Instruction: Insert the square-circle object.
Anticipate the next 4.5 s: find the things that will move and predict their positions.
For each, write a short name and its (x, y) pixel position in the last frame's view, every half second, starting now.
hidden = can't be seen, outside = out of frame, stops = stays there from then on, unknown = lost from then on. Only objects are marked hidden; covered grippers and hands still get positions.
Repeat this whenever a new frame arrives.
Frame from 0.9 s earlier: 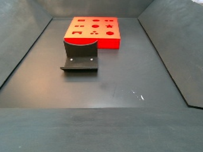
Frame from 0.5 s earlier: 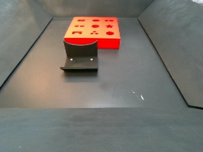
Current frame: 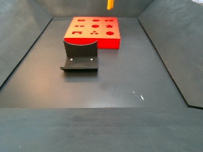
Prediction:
yellow two-pronged square-circle peg: (111, 1) (112, 2) (111, 4) (111, 3) (110, 5) (109, 5) (109, 6) (111, 7) (111, 8) (111, 14)

